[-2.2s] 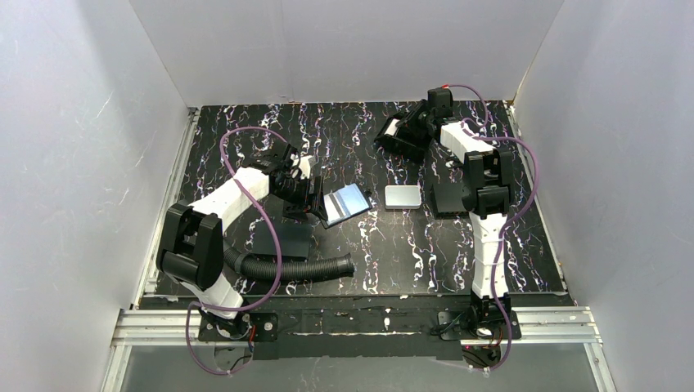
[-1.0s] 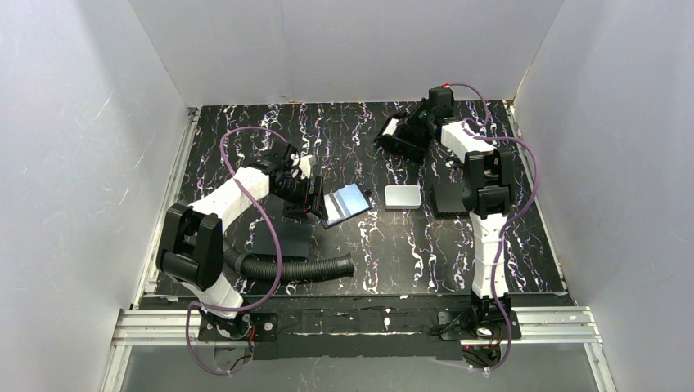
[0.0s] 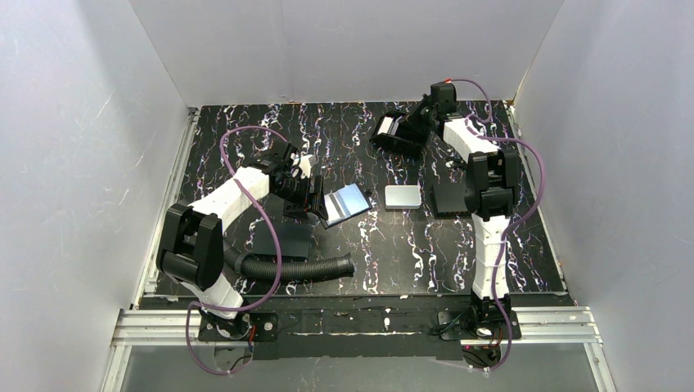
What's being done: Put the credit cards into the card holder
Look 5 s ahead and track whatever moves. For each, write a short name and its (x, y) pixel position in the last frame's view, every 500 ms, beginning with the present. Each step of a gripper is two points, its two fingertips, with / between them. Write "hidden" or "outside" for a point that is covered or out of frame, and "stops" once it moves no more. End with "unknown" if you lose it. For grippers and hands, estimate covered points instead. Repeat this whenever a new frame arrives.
white credit card with dark stripe: (394, 126) (397, 121) (399, 105) (353, 154) (341, 163) (336, 181) (334, 200) (336, 205) stops
robot's left gripper: (311, 219)/(327, 218) (312, 218)/(328, 217) (317, 187)/(332, 182) (331, 165)/(338, 152) (333, 168)/(335, 162) (335, 182)/(335, 182) (331, 201)/(331, 201) (333, 204)/(333, 204) (335, 205)/(335, 205) stops
robot's right gripper: (401, 120)/(401, 120) (407, 113)/(407, 113) (407, 97)/(407, 97) (359, 150)/(359, 150) (347, 154)/(347, 154) (352, 158)/(360, 163) (357, 197)/(362, 198) stops

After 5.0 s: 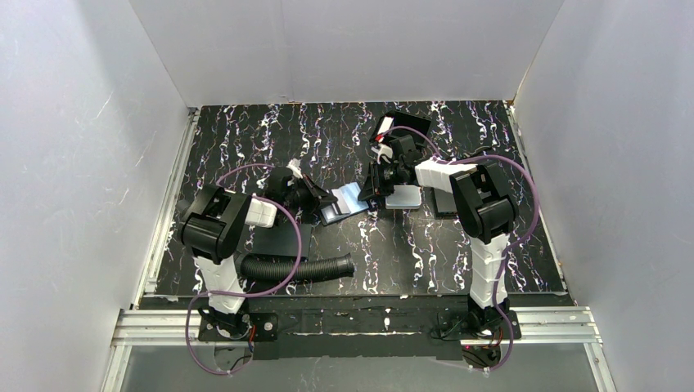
white credit card with dark stripe: (339, 203) (340, 203) (341, 203) (341, 203) (338, 203) (333, 205) (329, 207) stops
open card holder with blue sleeves: (344, 204) (344, 203) (344, 203) (344, 203) (342, 204) (337, 206) (333, 209) stops
robot's left gripper: (337, 200)/(337, 200) (338, 199)/(338, 199) (341, 200)/(341, 200) (339, 201)/(350, 188) (342, 202)/(355, 191) (336, 206)/(354, 195) (327, 207)/(348, 198) (319, 211)/(341, 202) (324, 211)/(346, 201) (337, 204)/(356, 194) (324, 206)/(346, 197)

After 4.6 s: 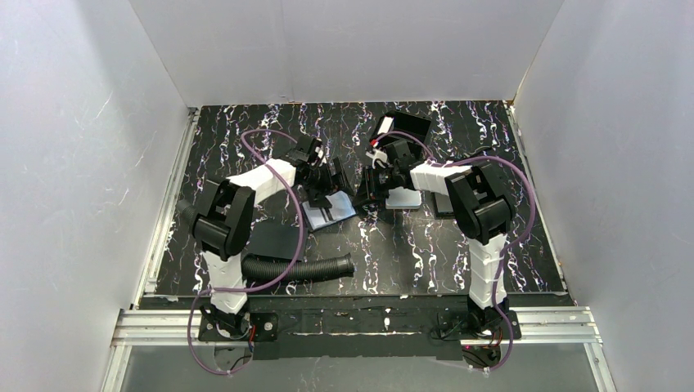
robot's left gripper: (333, 205)/(353, 195) (323, 209)/(346, 200) (331, 210)/(352, 200) (334, 209)/(354, 200) (338, 207)/(350, 202) (338, 208)/(341, 207) stops

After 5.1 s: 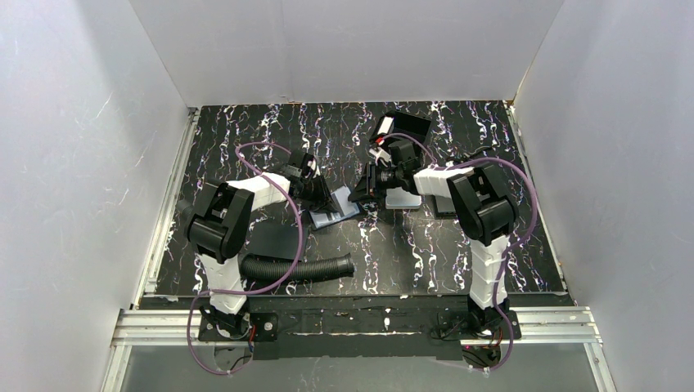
robot's left gripper: (338, 211)/(338, 210) (338, 212)/(339, 212) (338, 213)/(340, 213) (332, 201)/(342, 197) (301, 205)/(313, 201) (316, 185)/(328, 179) (338, 166)/(349, 161) stops
robot's right gripper: (348, 199)/(351, 200) (346, 202)/(348, 205) (349, 207)/(349, 207) (358, 203)/(358, 203) (332, 207)/(339, 206) (366, 146)/(376, 152) (383, 110)/(399, 121) (382, 113)/(400, 125) (381, 120)/(397, 131) (379, 117)/(391, 128) (384, 118)/(391, 125)

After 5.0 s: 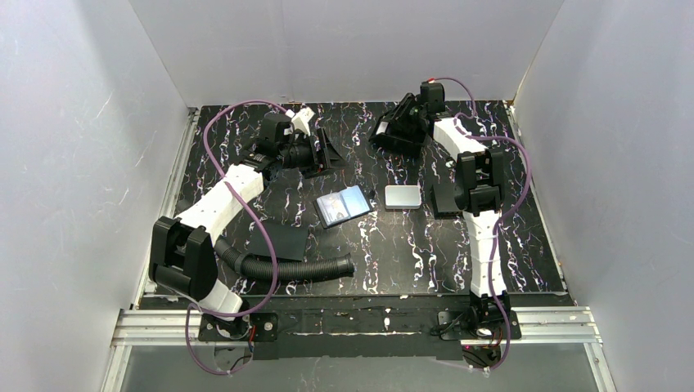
light grey credit card: (384, 127) (384, 126) (385, 124) (386, 124) (386, 123) (387, 122) (389, 118) (375, 123) (358, 171) (355, 203) (356, 205)
robot's left gripper: (335, 170)/(348, 166) (336, 170)/(348, 166) (336, 169)/(349, 165) (337, 169)/(349, 165) (337, 168)/(349, 164) (337, 168)/(349, 164) (337, 168)/(349, 164) (321, 189)/(335, 183) (310, 215)/(329, 209) stops
robot's right gripper: (384, 118)/(391, 125) (386, 121)/(390, 125) (390, 121)/(392, 123) (390, 121)/(392, 123) (390, 121)/(391, 122) (392, 119)/(393, 119) (395, 116)/(395, 116) (398, 97)/(398, 98) (361, 189)/(361, 189) (361, 197)/(361, 197) (361, 200)/(361, 200)

